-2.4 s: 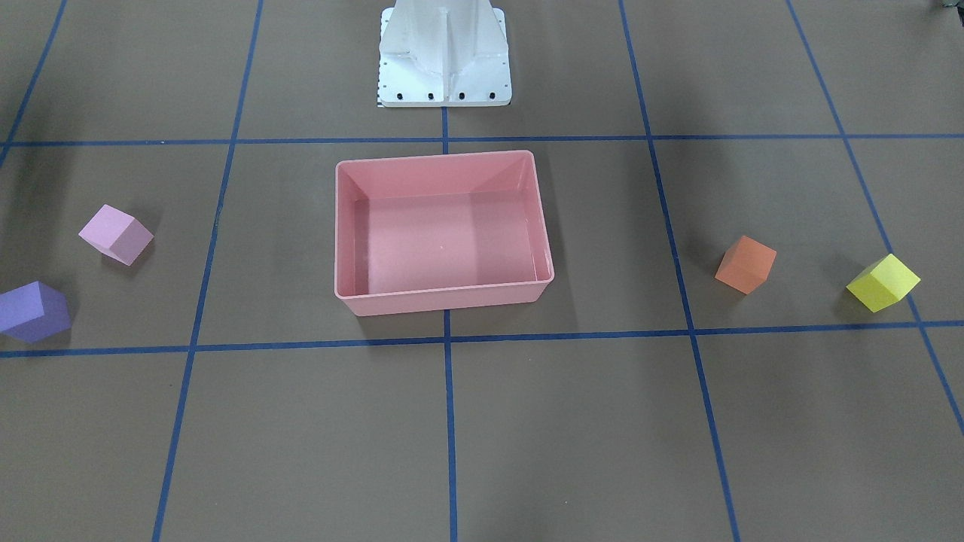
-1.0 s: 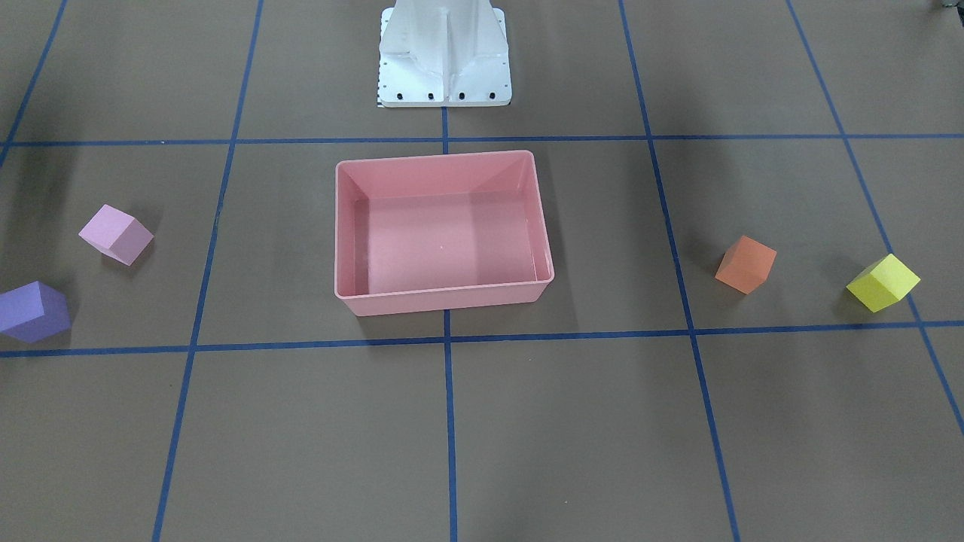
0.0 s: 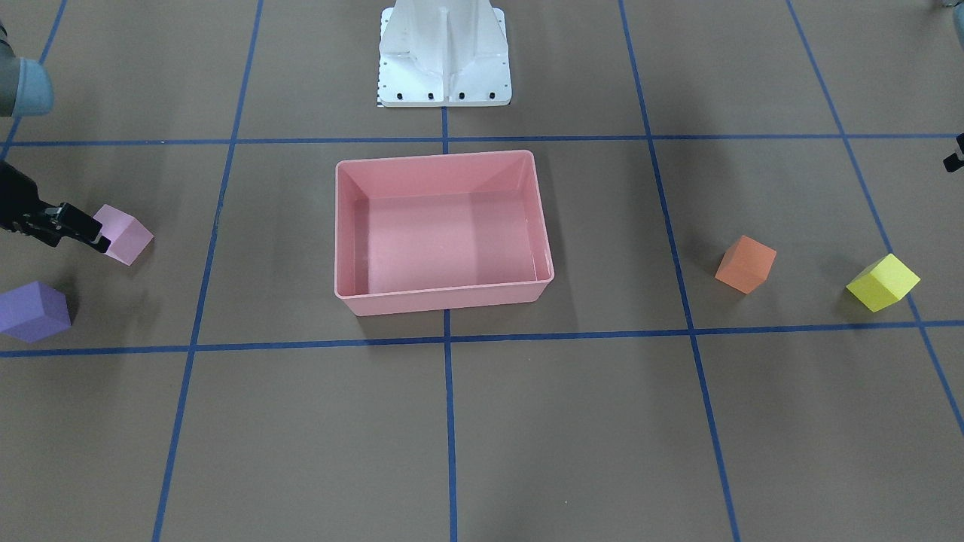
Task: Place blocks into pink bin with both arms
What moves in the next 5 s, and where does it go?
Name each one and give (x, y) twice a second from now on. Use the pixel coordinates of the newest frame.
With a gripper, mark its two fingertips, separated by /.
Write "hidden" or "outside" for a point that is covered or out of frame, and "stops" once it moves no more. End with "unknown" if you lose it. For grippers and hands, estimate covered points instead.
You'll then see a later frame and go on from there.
light pink block: (116, 235) (118, 237) (121, 238) (148, 247) (214, 249) (302, 225) (381, 203) (391, 205) (402, 206) stops
orange block: (746, 263) (746, 263) (746, 263) (746, 263) (746, 263) (746, 263) (746, 263) (746, 263) (746, 263) (724, 248) (699, 230)
robot's left gripper: outside/(949, 168) outside/(948, 169) outside/(919, 185) (886, 225)/(834, 223) (809, 247)/(758, 245) (778, 262)/(726, 246) (779, 265)/(728, 244) (779, 270)/(728, 248) (774, 275)/(725, 254) (766, 272)/(719, 251) (739, 253)/(707, 243)
robot's right gripper: (103, 248)/(57, 243) (122, 237)/(77, 229) (136, 234)/(93, 227) (151, 242)/(121, 236) (233, 253)/(199, 246) (346, 223)/(314, 215) (412, 193)/(383, 186) (417, 197)/(387, 189) (419, 200)/(373, 189) (315, 224)/(264, 210) (137, 256)/(78, 245)

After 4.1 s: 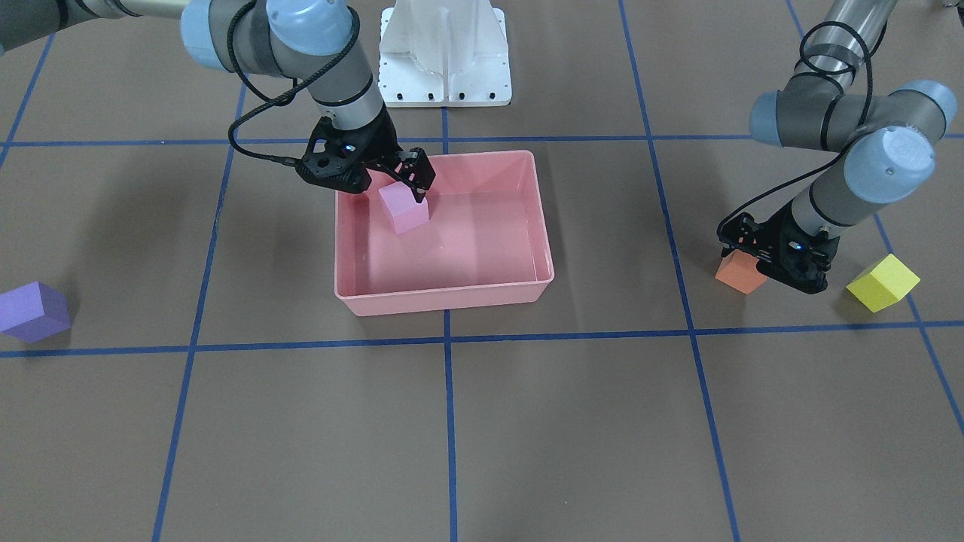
purple block: (32, 312) (32, 312) (32, 312) (32, 312) (32, 312) (37, 312) (59, 313) (82, 314) (162, 300) (321, 264) (378, 249)
orange block: (746, 263) (720, 245) (695, 227) (659, 213) (578, 215) (511, 218) (492, 223) (473, 228) (466, 230) (474, 228) (476, 227)
robot's left gripper: (773, 275)/(725, 254) (764, 272)/(718, 251) (733, 247)/(701, 237) (669, 204)/(632, 201) (562, 205)/(524, 207) (517, 211)/(480, 213) (505, 207)/(470, 208) (503, 213)/(467, 215) (550, 200)/(495, 201) (697, 198)/(641, 191) (865, 225)/(806, 210)
robot's right gripper: (416, 200)/(368, 189) (289, 231)/(237, 217) (121, 259)/(59, 249) (48, 272)/outside (35, 286)/outside (47, 298)/outside (57, 298)/outside (64, 301)/(26, 312) (178, 292)/(143, 297) (349, 257)/(315, 258) (419, 232)/(385, 232)

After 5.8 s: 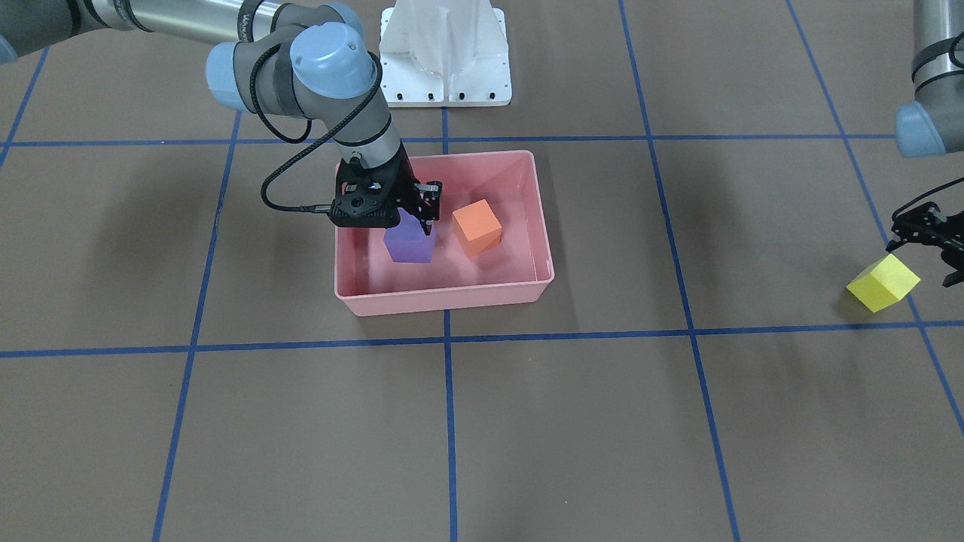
purple block: (410, 236) (413, 244) (417, 251) (420, 258) stops
yellow block: (883, 283) (883, 283) (883, 283) (883, 283) (883, 283) (881, 282) (877, 282) (853, 283) (690, 249) (561, 219) (518, 202)
robot's left gripper: (944, 282)/(891, 249) (945, 293)/(896, 260) (940, 296)/(890, 265) (929, 300)/(881, 269) (918, 299)/(871, 268) (910, 296)/(864, 266) (897, 295)/(861, 270) (867, 291)/(837, 274) (725, 256)/(694, 243) (556, 216)/(524, 208) (519, 199)/(488, 194)
robot's right gripper: (425, 232)/(393, 232) (433, 229)/(383, 228) (425, 234)/(371, 234) (394, 240)/(338, 240) (377, 242)/(320, 241) (344, 243)/(287, 242) (264, 248)/(204, 249) (179, 261)/(115, 263) (109, 262)/(43, 268) (96, 266)/(29, 272) (96, 267)/(30, 274)

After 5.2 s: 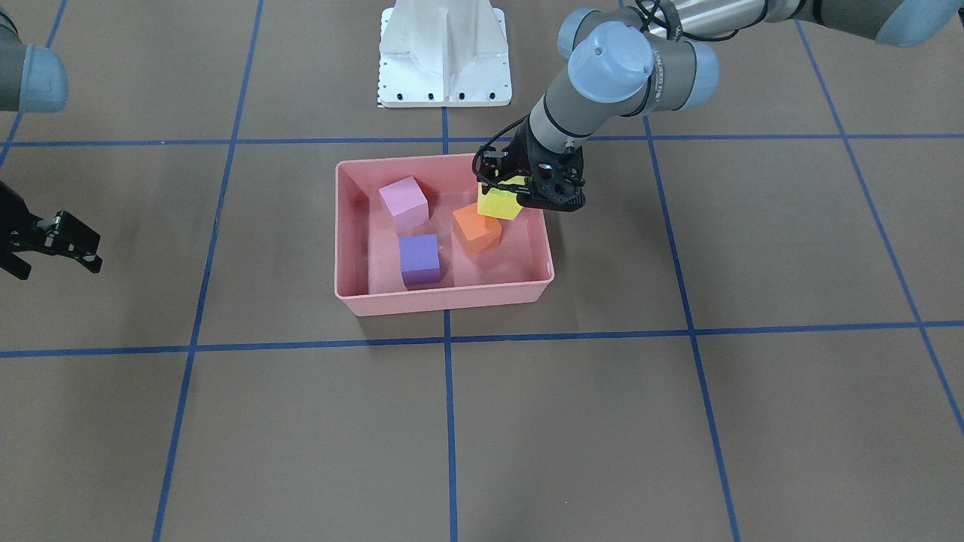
robot's left gripper: (516, 194)/(485, 190) (527, 190)/(497, 187) (535, 176)/(485, 168) (546, 149)/(492, 138) (687, 192)/(631, 181) (892, 205)/(832, 189) outside/(945, 200) outside/(958, 205) outside stops
robot's right gripper: (96, 267)/(30, 274) (96, 268)/(30, 274) (96, 268)/(30, 274) (89, 270)/(22, 275) (6, 282)/outside outside outside outside outside outside outside

